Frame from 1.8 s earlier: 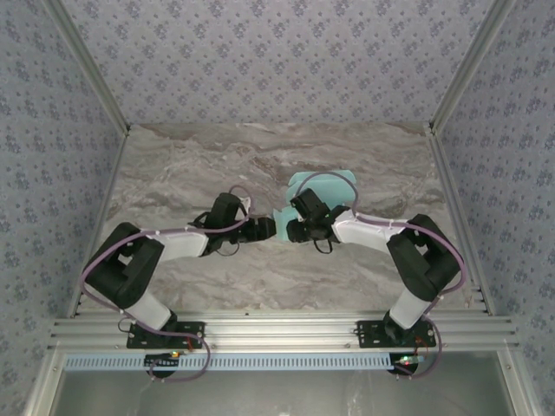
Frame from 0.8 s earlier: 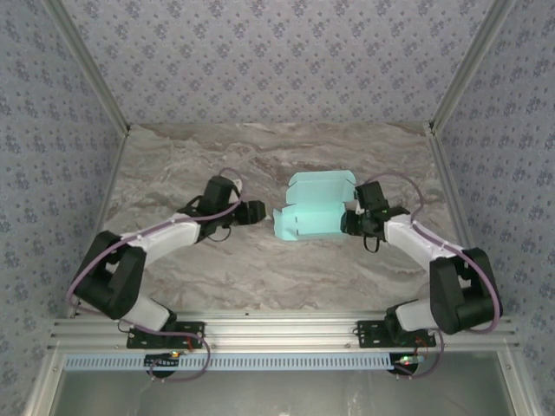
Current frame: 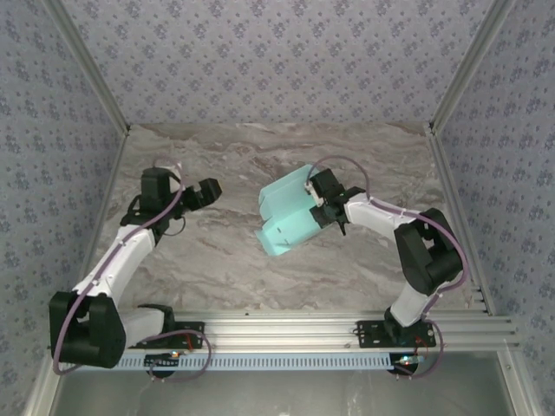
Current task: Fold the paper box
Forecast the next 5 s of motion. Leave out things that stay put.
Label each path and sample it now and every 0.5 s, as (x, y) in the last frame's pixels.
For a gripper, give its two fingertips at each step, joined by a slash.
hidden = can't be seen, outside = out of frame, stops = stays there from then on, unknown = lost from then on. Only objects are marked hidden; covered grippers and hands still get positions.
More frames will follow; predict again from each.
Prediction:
mint green paper box: (292, 212) (296, 215) (299, 219) (299, 219) (296, 220) (291, 217) (285, 214) (280, 211) (276, 215) stops
robot's left gripper: (196, 197)/(219, 187) (200, 183)/(220, 171) (212, 171)/(231, 162) (270, 173)/(295, 172) (268, 195)/(280, 196) (270, 197)/(271, 197) (271, 189)/(272, 189) (267, 188)/(268, 189) (268, 192)/(269, 193) (266, 195)/(267, 196) (266, 197)/(266, 197)
robot's right gripper: (324, 213)/(326, 212) (311, 201)/(312, 199) (311, 199)/(312, 187) (363, 183)/(374, 187) (352, 203)/(361, 209) (333, 193)/(343, 203) (303, 180)/(314, 193) (302, 191)/(312, 201) (299, 193)/(307, 202) (296, 196)/(304, 206) (295, 197)/(303, 209)

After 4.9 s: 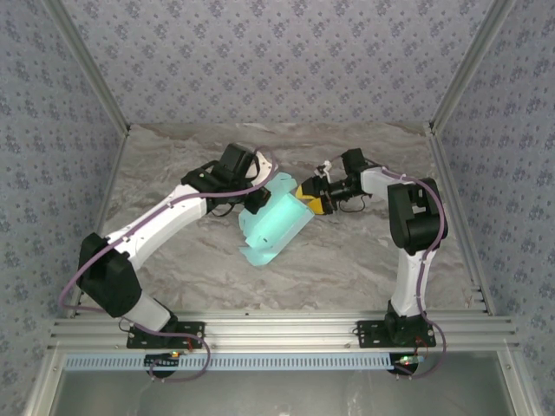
robot's left gripper: (266, 196)/(267, 197) (265, 198)/(266, 198) (266, 197)/(267, 197) (267, 196)/(268, 197) (268, 195)/(269, 195) (267, 197)/(268, 197) (267, 200)/(267, 200) (265, 196)/(266, 196) (267, 195)/(267, 196) (256, 189)/(271, 197) (224, 155)/(250, 161)
robot's right gripper: (295, 197)/(303, 208) (294, 198)/(302, 209) (297, 198)/(305, 211) (294, 199)/(302, 212) (292, 202)/(298, 211) (291, 208)/(296, 214) (294, 210)/(301, 217) (303, 206)/(311, 215) (304, 208)/(309, 213) (302, 211)/(308, 215) (307, 196)/(317, 196)

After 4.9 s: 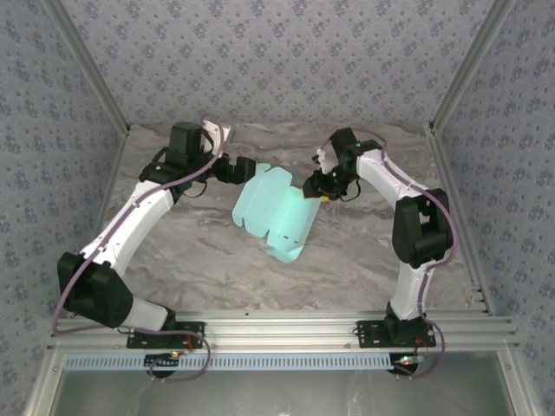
mint green paper box: (277, 211) (296, 208) (307, 230) (307, 230) (307, 230) (307, 230) (308, 229) (307, 227) (288, 222) (273, 220) (271, 213)
robot's left gripper: (229, 158)/(254, 165) (227, 170)/(249, 172) (231, 184)/(251, 183) (242, 181)/(262, 183) (298, 189)/(307, 206) (316, 185)/(321, 200) (319, 192)/(321, 201) (317, 191)/(318, 193) (284, 183)/(285, 184) (262, 186)/(264, 186) (258, 183)/(259, 184)
robot's right gripper: (305, 198)/(314, 200) (326, 190)/(338, 187) (318, 196)/(333, 190) (321, 186)/(340, 182) (355, 204)/(374, 206) (360, 207)/(374, 214) (359, 208)/(372, 215) (351, 211)/(365, 215) (350, 207)/(367, 202) (319, 233)/(332, 218) (306, 215)/(316, 203)

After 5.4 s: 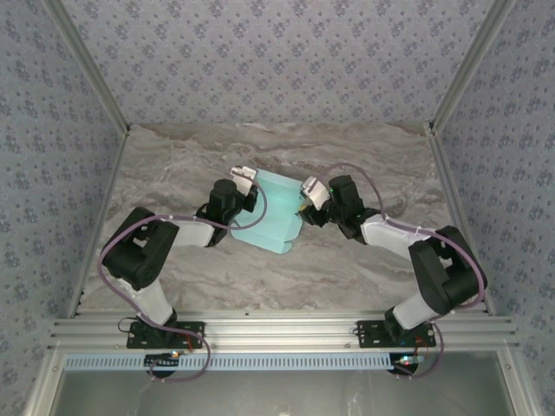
robot's left gripper: (253, 181)/(254, 181) (250, 180)/(251, 180) (243, 191)/(262, 196) (204, 166)/(233, 168) (236, 164)/(259, 172) (249, 171)/(267, 179) (255, 173)/(269, 181) (258, 176)/(270, 182) (259, 178)/(269, 183) stops
robot's right gripper: (300, 208)/(309, 199) (292, 198)/(301, 192) (290, 193)/(298, 188) (288, 197)/(296, 191) (326, 171)/(337, 169) (302, 179)/(309, 175) (300, 180)/(304, 171) (290, 188)/(292, 177) (285, 185)/(287, 176) (278, 182)/(281, 175) (274, 183)/(278, 176)

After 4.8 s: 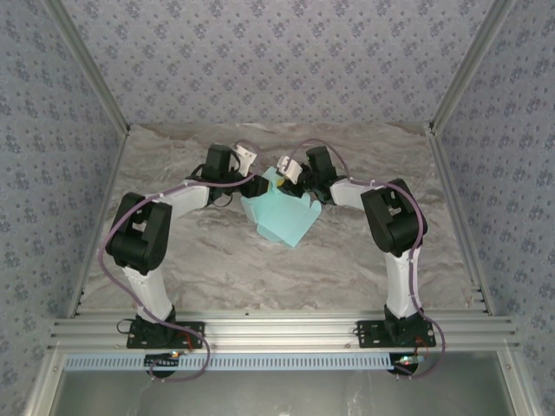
mint green paper box: (280, 207) (279, 207) (276, 213) (274, 224) (272, 233) (271, 243) (271, 243) (277, 243) (279, 241) stops
robot's left gripper: (261, 181)/(269, 184) (260, 181)/(268, 184) (254, 176)/(267, 179) (249, 176)/(260, 179) (265, 190)/(271, 192) (272, 196)/(277, 198) (276, 197)/(279, 198) stops
robot's right gripper: (277, 183)/(281, 175) (274, 180)/(277, 176) (275, 181)/(276, 179) (273, 194)/(274, 192) (278, 207)/(280, 205) (280, 212)/(286, 207) (280, 207)/(287, 201) (284, 203)/(288, 200) (284, 202)/(290, 199) (290, 221)/(298, 215) (288, 215)/(296, 209)

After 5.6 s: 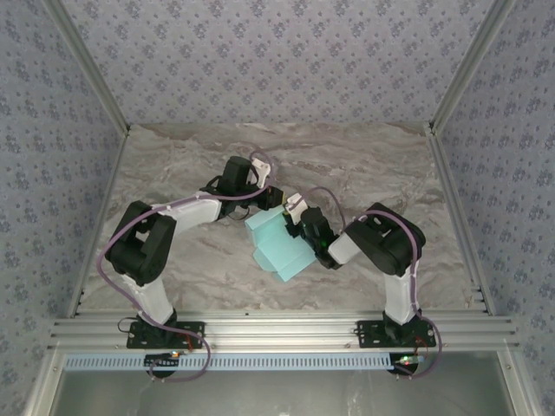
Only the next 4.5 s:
mint green paper box: (281, 239) (280, 238) (279, 237) (280, 238) (281, 239) (281, 239) (281, 239) (280, 246) (274, 253) (272, 253)
robot's left gripper: (282, 197)/(284, 198) (282, 195)/(284, 196) (283, 195)/(286, 196) (275, 194)/(281, 197) (269, 195)/(281, 206) (274, 199)/(285, 214) (271, 209)/(279, 223) (272, 214)/(277, 226) (268, 220)/(271, 232) (268, 218)/(271, 230)
robot's right gripper: (287, 208)/(291, 206) (290, 206)/(293, 205) (292, 206)/(301, 204) (295, 210)/(306, 204) (327, 197)/(345, 195) (340, 191)/(359, 203) (330, 202)/(353, 193) (319, 219)/(333, 196) (302, 237)/(302, 209) (293, 234)/(289, 215)

